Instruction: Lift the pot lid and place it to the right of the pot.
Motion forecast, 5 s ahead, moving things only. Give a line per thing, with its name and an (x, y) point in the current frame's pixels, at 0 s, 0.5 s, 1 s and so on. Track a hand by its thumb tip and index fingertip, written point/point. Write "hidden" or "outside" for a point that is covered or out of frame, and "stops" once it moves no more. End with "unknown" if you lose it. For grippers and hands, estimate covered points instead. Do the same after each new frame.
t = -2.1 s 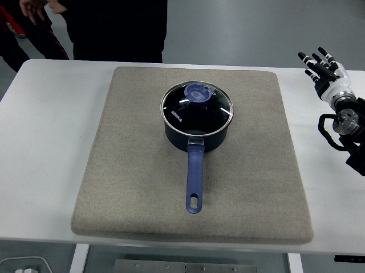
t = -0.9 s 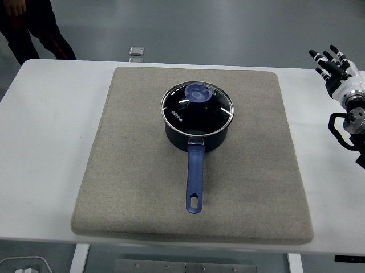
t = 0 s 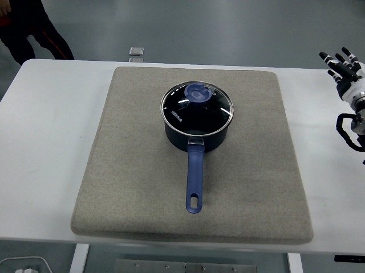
white and black robot hand: (321, 54)/(343, 49) (326, 44)/(349, 37) (325, 19)/(348, 2) (310, 7)/(334, 0) outside outside (284, 16)/(255, 0) (249, 42)/(212, 1) (244, 67)/(203, 31) (233, 83)/(190, 52) (225, 93)/(182, 67)

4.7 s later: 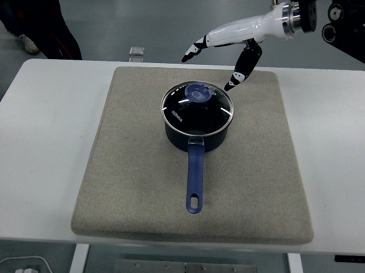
white and black robot hand: (225, 89)/(183, 61) (225, 96)/(181, 72) (222, 102)/(178, 80) (221, 106)/(176, 87) (223, 107)/(180, 87) (221, 106)/(177, 86) (221, 107)/(177, 87) (221, 103)/(178, 83) (219, 104)/(176, 85) (218, 107)/(175, 88) (218, 106)/(182, 91)

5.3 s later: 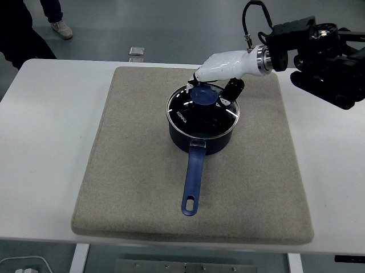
glass lid with blue knob: (203, 111) (204, 111) (209, 108) (213, 91) (238, 72) (270, 66) (295, 78) (307, 93) (304, 110) (288, 117) (275, 116)
white and black robot hand: (217, 105)/(187, 93) (218, 104)/(188, 93) (221, 101)/(191, 90) (223, 86)/(198, 78) (246, 67)/(223, 58) (277, 62)/(254, 52) (300, 74)/(277, 63) (313, 88)/(291, 77) (310, 104)/(289, 94) (295, 112)/(275, 102) (282, 111)/(263, 101)

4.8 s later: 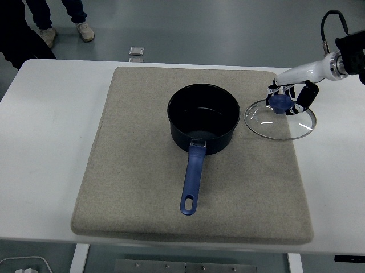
glass lid with blue knob: (280, 118) (269, 113) (269, 122) (266, 125) stops
white and black robot hand: (287, 113)/(267, 104) (276, 109)/(257, 97) (277, 118)/(258, 106) (278, 125)/(254, 106) (280, 122)/(253, 97) (279, 85)/(258, 51) outside (297, 0)/(321, 0) (278, 22)/(302, 7) (272, 31)/(293, 21) (279, 27)/(299, 21)

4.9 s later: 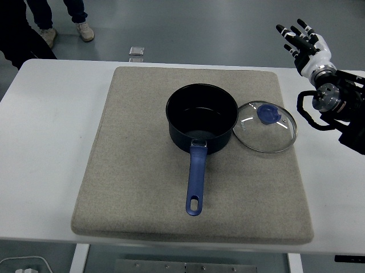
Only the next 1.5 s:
white and black robot hand: (278, 27)/(298, 21) (282, 27)/(302, 23) (289, 23)/(309, 20) (296, 11)/(316, 8)

